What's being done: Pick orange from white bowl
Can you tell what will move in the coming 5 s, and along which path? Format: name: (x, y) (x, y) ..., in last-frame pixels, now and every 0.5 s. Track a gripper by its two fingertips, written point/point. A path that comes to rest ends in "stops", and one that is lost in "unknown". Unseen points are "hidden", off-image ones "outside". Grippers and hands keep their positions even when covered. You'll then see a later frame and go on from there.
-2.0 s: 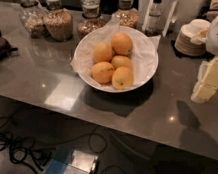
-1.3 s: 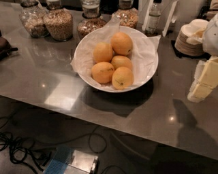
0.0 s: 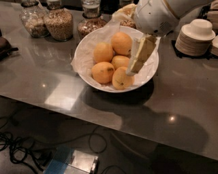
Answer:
robot gripper with yellow fingers: (113, 16)/(129, 74) (105, 8)/(120, 65) (104, 6)/(122, 57) (106, 9)/(125, 53) (105, 14)/(123, 52) (105, 19)/(120, 52) (105, 21)/(122, 59) (110, 26)/(124, 59) (115, 30)/(127, 58) (120, 22)/(135, 51) (121, 20)/(137, 49)

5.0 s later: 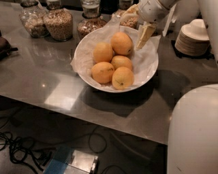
robot gripper with yellow fingers: (121, 20)/(137, 49) (118, 21)/(134, 52) (117, 25)/(134, 55) (116, 29)/(131, 56) (115, 30)/(128, 56) (114, 31)/(126, 55) (113, 31)/(123, 54) (112, 32)/(121, 54) (111, 32)/(121, 54) (110, 33)/(121, 54) (110, 34)/(123, 55)

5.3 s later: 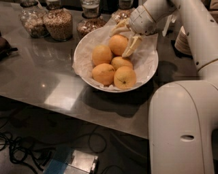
large orange: (119, 45) (124, 45) (129, 46) (133, 47) (113, 55) (133, 59) (140, 60) stops
robot gripper with yellow fingers: (110, 35)/(124, 56) (116, 34)/(127, 56) (124, 33)/(132, 57) (125, 31)/(136, 62) (123, 26)/(125, 42) (114, 21)/(115, 29) (111, 20)/(112, 26) (115, 19)/(116, 30) (125, 11)/(131, 38) (135, 3)/(146, 46) (140, 0)/(157, 47)

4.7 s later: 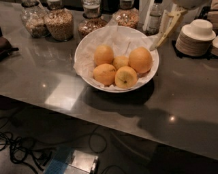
robot gripper with yellow fingers: (139, 0)/(151, 49) (139, 0)/(157, 49) (137, 0)/(159, 56) (138, 12)/(158, 65) (141, 21)/(155, 72) (139, 24)/(147, 73) (138, 29)/(145, 71) (135, 34)/(142, 73) (135, 40)/(143, 76) (135, 43)/(142, 75) (135, 46)/(140, 73)

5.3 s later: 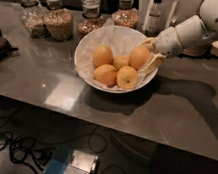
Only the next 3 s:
large orange: (140, 59) (149, 53) (155, 46) (160, 46) (165, 54) (149, 73) (132, 81)
robot gripper with yellow fingers: (136, 48)/(139, 71) (142, 41)/(148, 67) (147, 32)/(154, 63) (149, 30)/(158, 68) (152, 32)/(160, 82) (134, 48)/(146, 104) (113, 57)/(134, 113)

